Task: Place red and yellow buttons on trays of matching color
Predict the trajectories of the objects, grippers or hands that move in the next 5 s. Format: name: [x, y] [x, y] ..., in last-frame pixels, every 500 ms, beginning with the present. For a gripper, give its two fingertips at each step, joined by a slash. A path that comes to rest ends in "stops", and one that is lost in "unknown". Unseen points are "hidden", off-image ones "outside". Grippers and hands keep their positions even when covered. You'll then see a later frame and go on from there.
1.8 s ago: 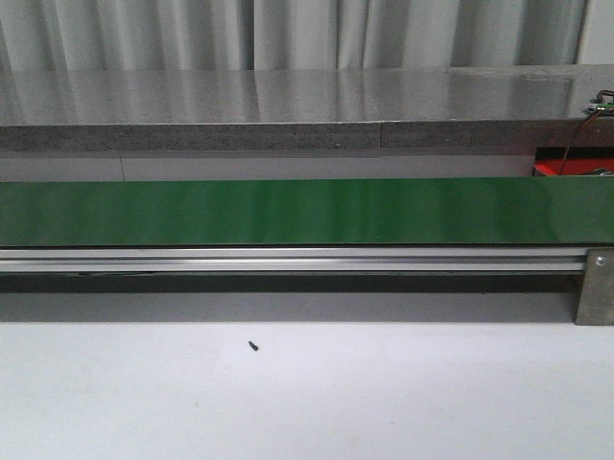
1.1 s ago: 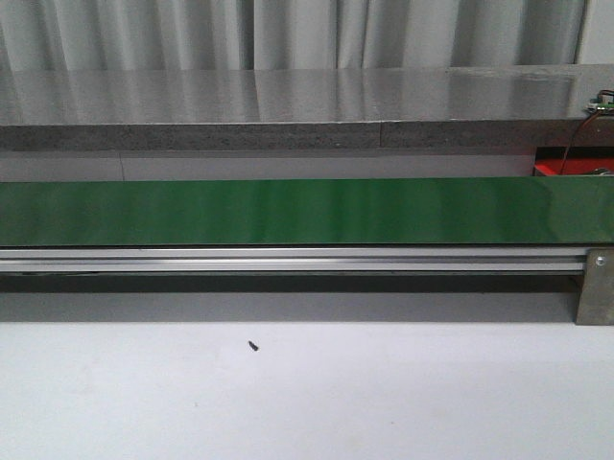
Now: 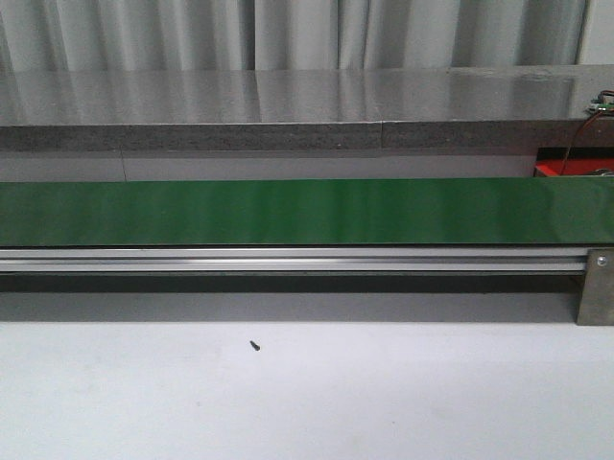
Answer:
red mushroom push button: hidden hidden hidden [46, 177] [83, 177] [118, 176] [153, 176] [191, 175] [232, 175] [272, 175] [309, 175]

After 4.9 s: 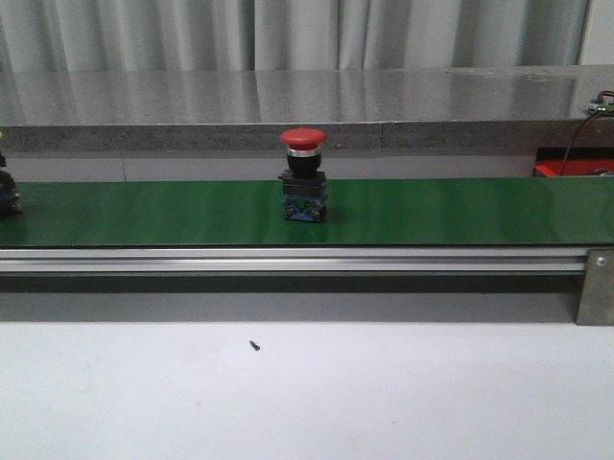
red mushroom push button: [303, 175] [340, 174] [378, 174] [415, 173] [450, 173] [481, 169] [510, 162] hidden hidden hidden hidden
yellow mushroom push button: [1, 177] [24, 175] [57, 174] [91, 174] [123, 173] [157, 173] [191, 173] [228, 172] [263, 172] [296, 172] [330, 172]
robot's right gripper: outside outside outside outside [571, 74]/outside [474, 128]/[533, 135] [501, 165]/[535, 166] outside outside outside outside

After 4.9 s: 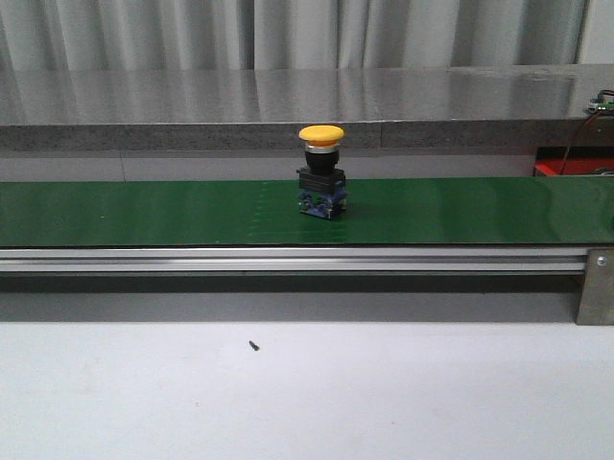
yellow mushroom push button: [322, 172] [355, 172] [393, 171] [432, 169] [479, 159] [526, 149] hidden hidden hidden hidden hidden
robot's right gripper: outside outside [591, 74]/outside [476, 95]/[523, 92] [445, 161]/[487, 154] [499, 152]/[528, 146] outside outside outside outside outside

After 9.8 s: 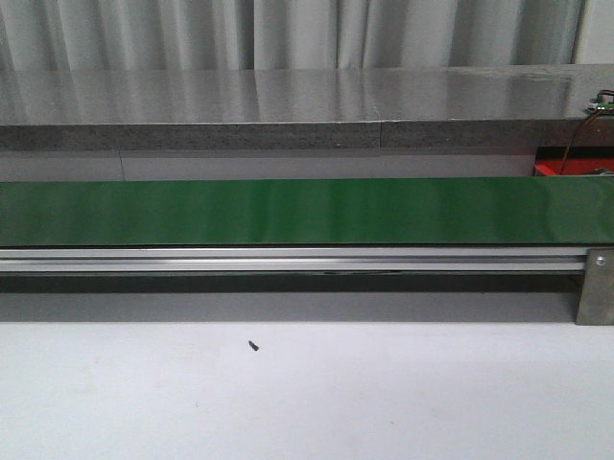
red push button with yellow tab: hidden hidden hidden hidden hidden [35, 173] [57, 173] [95, 173] [132, 172] [167, 172] [204, 172]

